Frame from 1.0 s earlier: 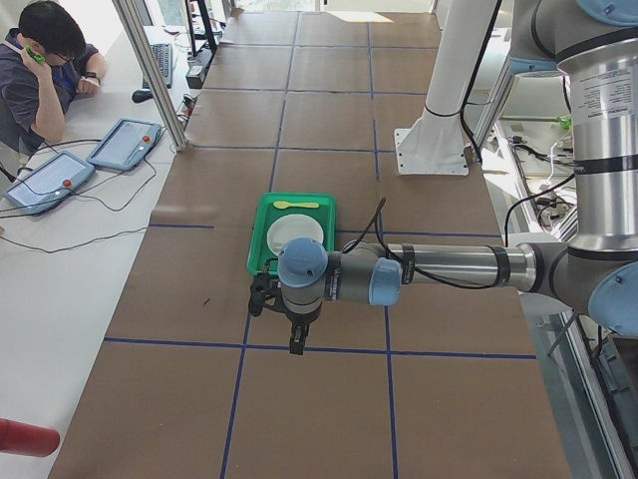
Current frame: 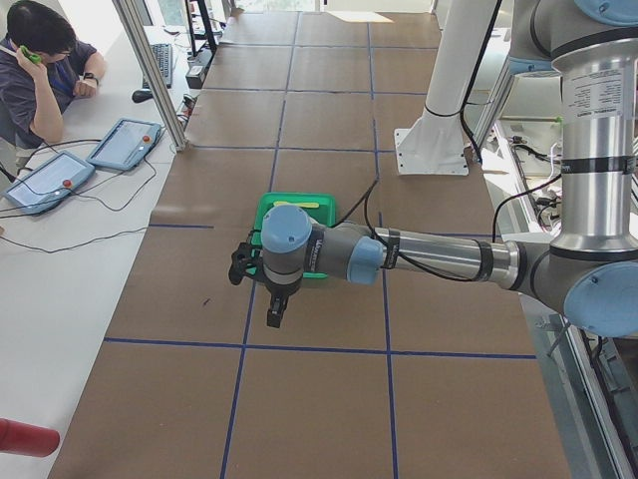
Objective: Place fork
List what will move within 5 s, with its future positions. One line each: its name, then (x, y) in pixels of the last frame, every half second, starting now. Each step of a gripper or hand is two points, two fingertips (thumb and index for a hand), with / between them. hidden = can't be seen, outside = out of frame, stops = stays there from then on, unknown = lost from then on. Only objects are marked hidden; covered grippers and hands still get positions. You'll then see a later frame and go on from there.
black robot gripper: (273, 327)/(274, 320) (276, 285)/(277, 279) (282, 257)/(282, 251) (291, 251)/(291, 245) (296, 249)/(297, 243) (297, 250)/(297, 244) (297, 252)/(298, 246) (298, 252)/(299, 246) (301, 250)/(301, 246) stops
human hand on the left: (28, 53)/(22, 47) (30, 52)/(23, 46) (34, 52)/(27, 45) (44, 53)/(40, 47) (51, 54)/(48, 48) (54, 55)/(52, 49) stops

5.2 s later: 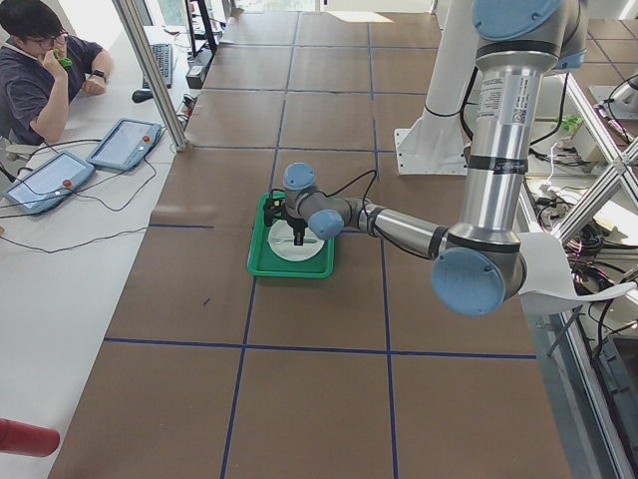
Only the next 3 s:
pale green plastic fork: (294, 241) (290, 259) (288, 266) (289, 267) (289, 268) hidden hidden
black robot gripper: (298, 245)/(299, 242) (296, 265)/(297, 261) (296, 273)/(296, 268) (296, 275)/(297, 269) (296, 285)/(296, 278) (288, 328)/(289, 320) (283, 359)/(284, 351)

